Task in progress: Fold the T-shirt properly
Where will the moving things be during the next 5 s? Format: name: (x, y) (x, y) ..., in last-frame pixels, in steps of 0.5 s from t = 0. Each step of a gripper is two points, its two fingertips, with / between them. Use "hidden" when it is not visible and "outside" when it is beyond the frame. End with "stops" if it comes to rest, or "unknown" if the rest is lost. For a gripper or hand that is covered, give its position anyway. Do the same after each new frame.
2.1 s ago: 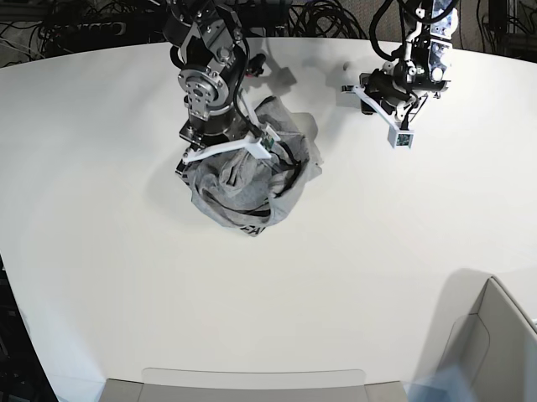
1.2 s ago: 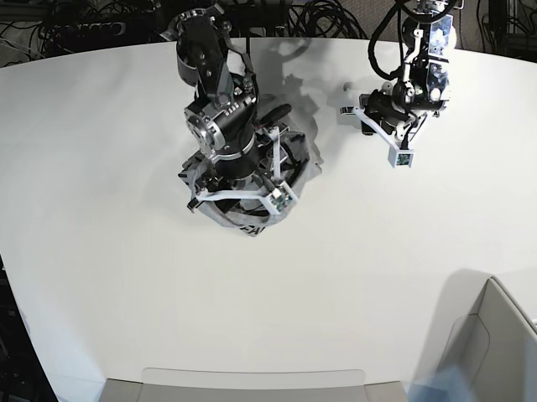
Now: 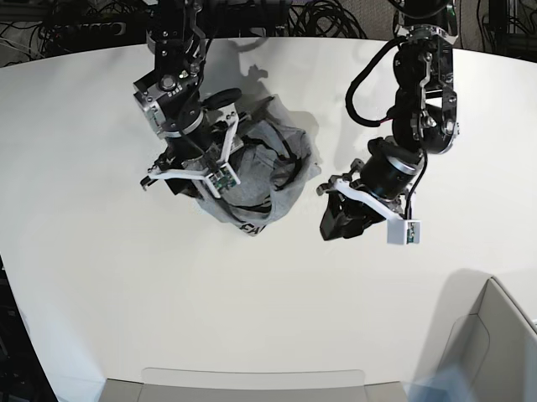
gray T-shirt with black lettering: (251, 168) (251, 167) (251, 167) (256, 166) (256, 166) (256, 166) (256, 166) (269, 160) (284, 152) stops
robot's left gripper: (333, 227)/(316, 224) (264, 183)/(263, 182) (292, 183)/(291, 182) (323, 195)/(320, 194) (306, 155)/(287, 160) (274, 157)/(254, 160) (268, 165)/(266, 166) (297, 150)/(296, 150) (312, 130)/(310, 131) (315, 129)/(298, 133) (368, 155)/(361, 160)
robot's right gripper: (218, 183)/(192, 197) (115, 192)/(113, 192) (115, 190)/(113, 190) (119, 194)/(117, 194) (123, 194)/(122, 194) (120, 194)/(118, 194) (117, 192)/(116, 193) (118, 191)/(117, 191) (127, 194)/(125, 194) (127, 194)/(122, 194) (129, 198)/(119, 200)

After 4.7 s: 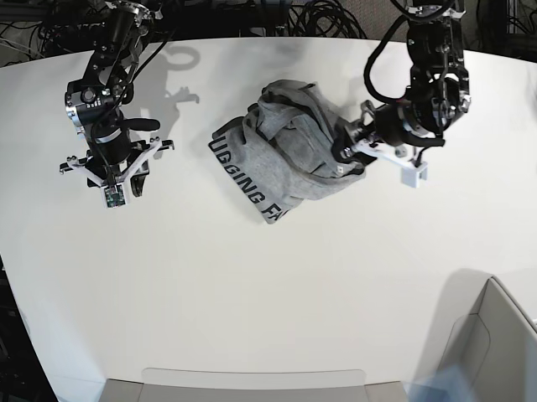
gray T-shirt with black lettering: (287, 151) (287, 151) (287, 159) (295, 170) (301, 176) (308, 181) (320, 176) (322, 174) (331, 192) (387, 196) (435, 200)
robot's left gripper: (332, 137)/(316, 143) (288, 126)/(288, 127) (311, 118)/(310, 118) (312, 213)/(311, 213) (301, 133)/(300, 133) (306, 137)/(305, 137) (358, 199)/(358, 199) (356, 177)/(356, 178) (340, 168)/(339, 168) (452, 172)/(451, 172) (436, 192)/(435, 192)
robot's right gripper: (131, 193)/(116, 195) (130, 210)/(130, 210) (130, 209)/(130, 209) (131, 211)/(131, 211) (212, 238)/(212, 238) (242, 193)/(242, 193) (275, 138)/(275, 138) (184, 180)/(184, 180) (184, 172)/(183, 172) (184, 175)/(184, 175) (187, 175)/(187, 175)

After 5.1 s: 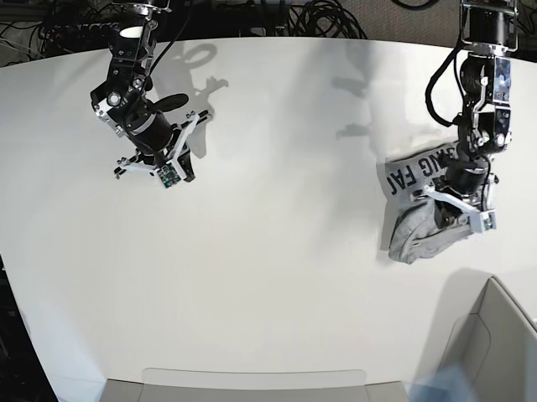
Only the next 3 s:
robot's left gripper: (430, 206)/(430, 206) (465, 158)/(465, 158) (452, 61)/(451, 61) outside outside outside outside
robot's right gripper: (183, 178)/(182, 178) (178, 161)/(178, 161) (138, 106)/(138, 106) (142, 11)/(142, 11) (130, 11)/(130, 11) outside outside

